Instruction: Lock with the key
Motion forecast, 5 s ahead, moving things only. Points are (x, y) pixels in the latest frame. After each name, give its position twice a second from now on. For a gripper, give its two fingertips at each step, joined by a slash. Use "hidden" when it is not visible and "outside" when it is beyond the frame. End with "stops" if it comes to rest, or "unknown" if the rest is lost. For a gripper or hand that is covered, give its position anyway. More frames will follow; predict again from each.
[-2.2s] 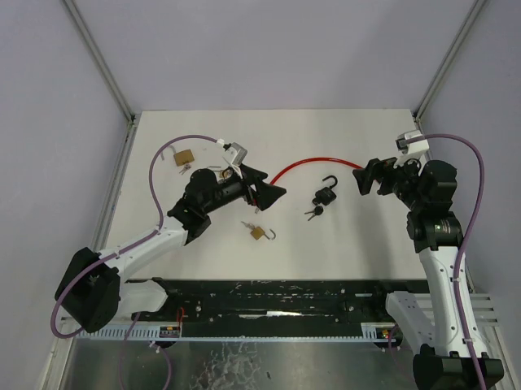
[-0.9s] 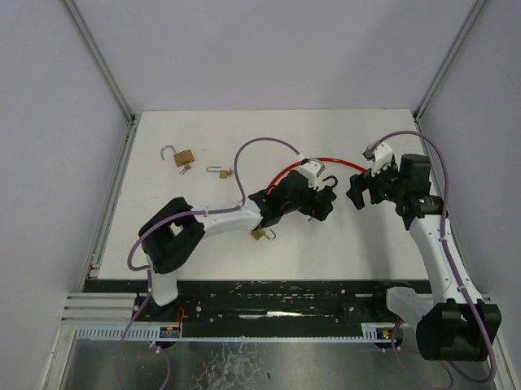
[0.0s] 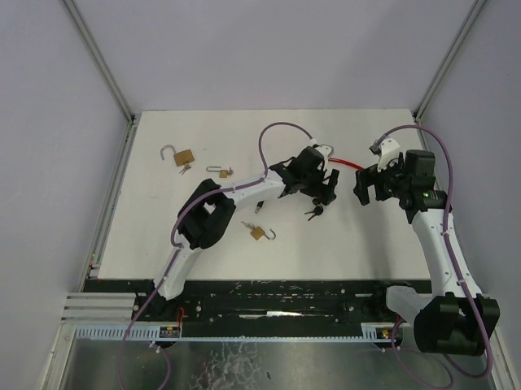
black padlock: (326, 193) (326, 193) (326, 193) (325, 193) (323, 195) (320, 197) (316, 205) (317, 209) stops
black-headed keys: (314, 212) (314, 212) (314, 212) (314, 212) (308, 214) (302, 216) (299, 221) (298, 224) (297, 226) stops
robot's left gripper: (311, 189)/(332, 197) (315, 194)/(333, 201) (320, 194)/(334, 201) (321, 194)/(336, 201) (322, 195)/(334, 201) (311, 203)/(322, 212) (317, 202)/(325, 215) (316, 210)/(321, 225) stops
robot's right gripper: (354, 190)/(379, 180) (352, 190)/(376, 180) (352, 189)/(377, 180) (351, 190)/(375, 180) (350, 190)/(374, 180) (353, 188)/(377, 180) (344, 193)/(362, 182) (336, 198)/(349, 187) (332, 203)/(342, 193) (330, 200)/(335, 196) (331, 200)/(333, 198)

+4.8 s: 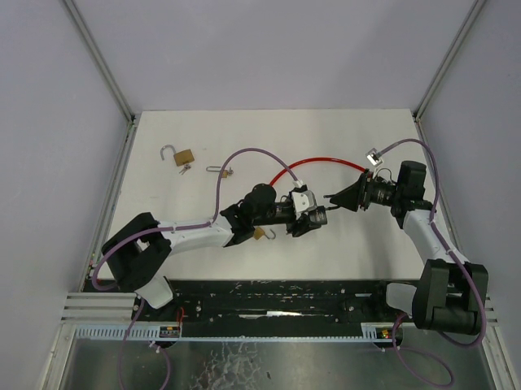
black padlock: (319, 210) (320, 210) (326, 208) (333, 206) (333, 209) (333, 210) (332, 212) (331, 213) (329, 214) (325, 219) (322, 225)
black-headed keys: (294, 227) (294, 227) (303, 223) (308, 215) (321, 221) (324, 223) (313, 220) (311, 222) (312, 224) (313, 228) (311, 235)
robot's left gripper: (319, 211)/(323, 227) (319, 211)/(322, 227) (322, 204)/(328, 225) (314, 197)/(323, 224) (321, 194)/(328, 222) (315, 191)/(318, 212) (324, 202)/(326, 225) (330, 209)/(331, 225) (331, 214)/(331, 226) (328, 221)/(328, 228) (322, 227)/(322, 234)
robot's right gripper: (330, 200)/(334, 197) (331, 200)/(332, 200) (336, 197)/(338, 195) (341, 195)/(342, 194) (339, 198)/(340, 196) (340, 201)/(341, 199) (339, 204)/(340, 202) (337, 205)/(338, 203) (336, 206)/(336, 204) (333, 210)/(336, 199) (343, 214)/(354, 184)

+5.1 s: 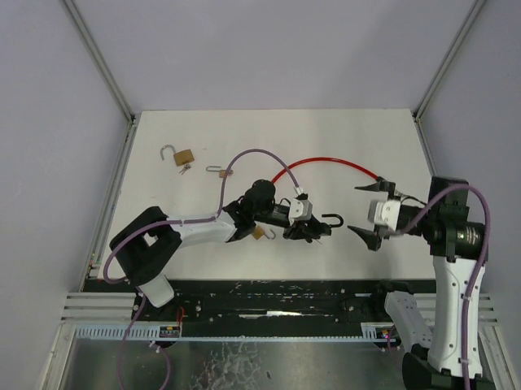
black-headed keys: (310, 237) (310, 241) (309, 245) (305, 244) (300, 243) (299, 241) (302, 239) (299, 234) hidden hidden hidden
robot's left gripper: (324, 231)/(323, 238) (330, 233)/(328, 239) (328, 241)/(326, 245) (327, 243)/(325, 247) (327, 239)/(325, 242) (327, 239)/(325, 242) (327, 232)/(326, 237) (321, 229)/(321, 235) stops
robot's right gripper: (347, 223)/(355, 187) (351, 238)/(348, 207) (344, 237)/(338, 216) (343, 228)/(339, 215) (342, 230)/(338, 212) (340, 225)/(338, 216) (339, 225)/(339, 221) (334, 228)/(338, 210) (330, 237)/(332, 209) (331, 235)/(332, 210) (330, 230)/(330, 218)

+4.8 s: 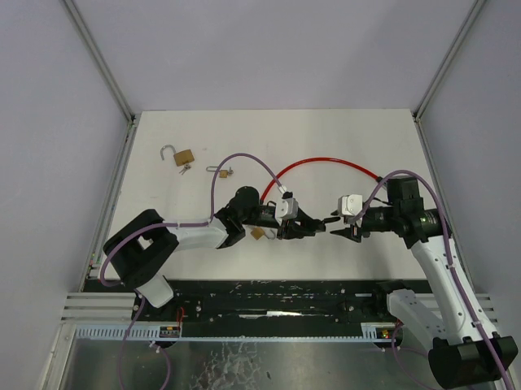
robot's right gripper: (330, 233)/(331, 215) (329, 226)/(329, 223) (328, 226)/(328, 224) (329, 227)/(329, 225) (329, 229)/(330, 227) (330, 231)/(331, 219) (336, 231)/(338, 213) (335, 231)/(335, 226) (333, 231)/(333, 227) (330, 226)/(330, 226) (325, 227)/(325, 226)

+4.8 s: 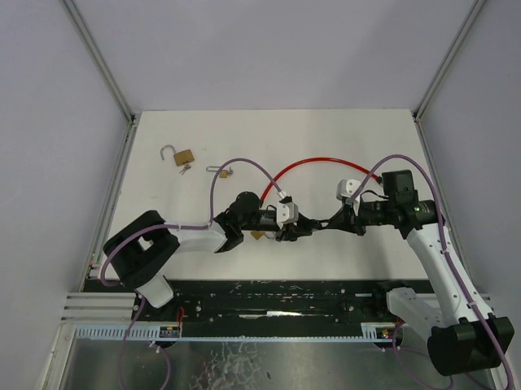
black padlock: (313, 225) (310, 233) (311, 238) (314, 241) (315, 242) (313, 240) (310, 238) (308, 237) (307, 238) (304, 238) (302, 238)
black-headed keys: (292, 237) (293, 242) (298, 247) (304, 252) (304, 252) (303, 252) (302, 252) (302, 253) (302, 253) (300, 252) hidden
robot's left gripper: (314, 227)/(315, 234) (312, 238)/(312, 244) (313, 242)/(313, 249) (319, 246)/(319, 252) (321, 246)/(321, 252) (319, 244)/(320, 250) (316, 242)/(317, 248) (315, 242)/(315, 248) (315, 241)/(315, 248) (311, 241)/(311, 248) (312, 237)/(312, 244)
robot's right gripper: (326, 225)/(326, 225) (323, 234)/(323, 234) (321, 237)/(321, 237) (324, 239)/(324, 239) (323, 240)/(323, 240) (322, 239)/(322, 239) (318, 238)/(318, 238) (317, 236)/(317, 236) (316, 237)/(316, 237) (310, 241)/(310, 240) (310, 246)/(309, 246)

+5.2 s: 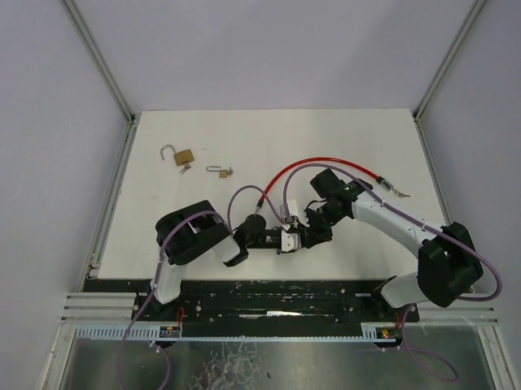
black padlock: (303, 238) (307, 237) (312, 235) (319, 233) (325, 235) stops
black-headed keys: hidden hidden (301, 244) (307, 243) (311, 243) (313, 242) hidden hidden hidden hidden hidden
robot's left gripper: (311, 238)/(311, 246) (316, 237)/(317, 244) (322, 226)/(324, 241) (322, 221)/(325, 240) (324, 223)/(327, 240) (326, 227)/(329, 238) (330, 231)/(331, 243) (331, 237)/(331, 243) (329, 238)/(330, 244) stops
robot's right gripper: (307, 248)/(307, 248) (313, 235)/(313, 234) (317, 232)/(318, 232) (323, 230)/(323, 230) (330, 232)/(330, 232) (333, 231)/(333, 231) (334, 230)/(334, 229) (334, 233)/(334, 232) (339, 234)/(340, 213) (341, 238)/(341, 219) (340, 243)/(339, 224)

